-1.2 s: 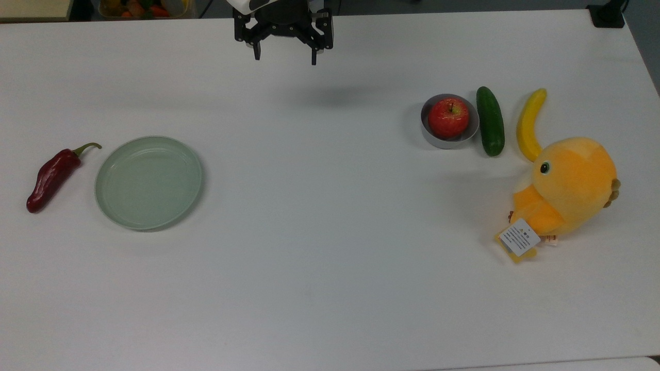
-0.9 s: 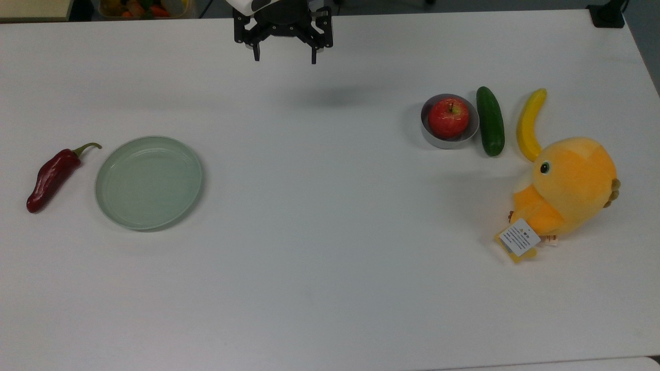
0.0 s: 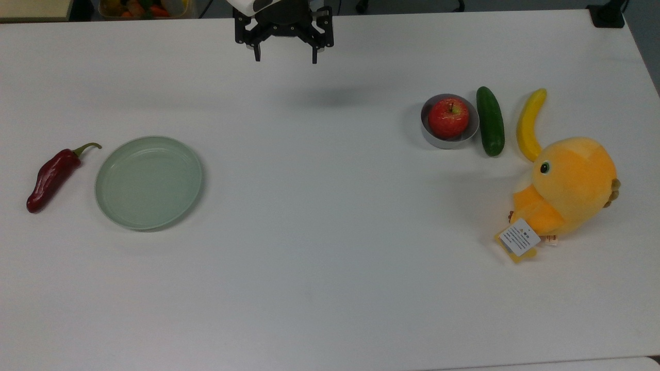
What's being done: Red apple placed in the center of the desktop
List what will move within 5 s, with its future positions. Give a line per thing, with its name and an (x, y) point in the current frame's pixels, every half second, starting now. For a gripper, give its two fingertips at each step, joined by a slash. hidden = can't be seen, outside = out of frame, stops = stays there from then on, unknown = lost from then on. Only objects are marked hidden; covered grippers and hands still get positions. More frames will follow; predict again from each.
red apple: (449, 118) (449, 118) (449, 118) (449, 118) (449, 118) (449, 118) (449, 118) (451, 119) (450, 120) (433, 126) (374, 146)
gripper: (260, 58)/(311, 60) (262, 58)/(313, 60) (309, 58)/(359, 57) (365, 64)/(414, 64) (410, 84)/(456, 83) (426, 104)/(468, 103) (433, 111)/(473, 109) (439, 114)/(470, 112) (440, 115)/(470, 114) (423, 118)/(457, 119) (358, 137)/(393, 140)

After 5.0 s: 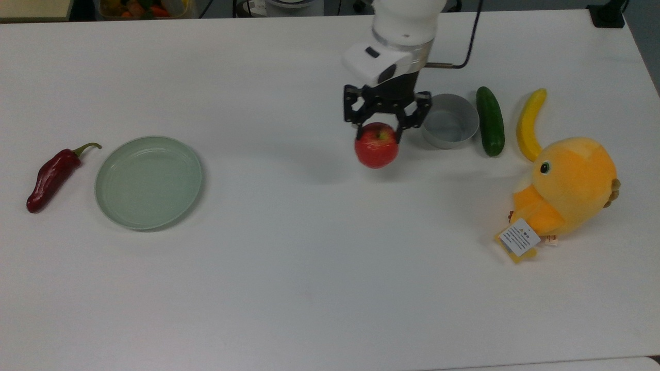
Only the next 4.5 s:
red apple: (376, 145) (316, 152) (286, 152) (280, 154) stops
gripper: (361, 137)/(396, 140) (296, 143)/(330, 149) (268, 143)/(301, 150) (263, 145)/(295, 152) (264, 148)/(296, 155) (258, 146)/(303, 154) (256, 127)/(304, 137) (262, 65)/(314, 74) (264, 57)/(315, 64) (269, 62)/(320, 68)

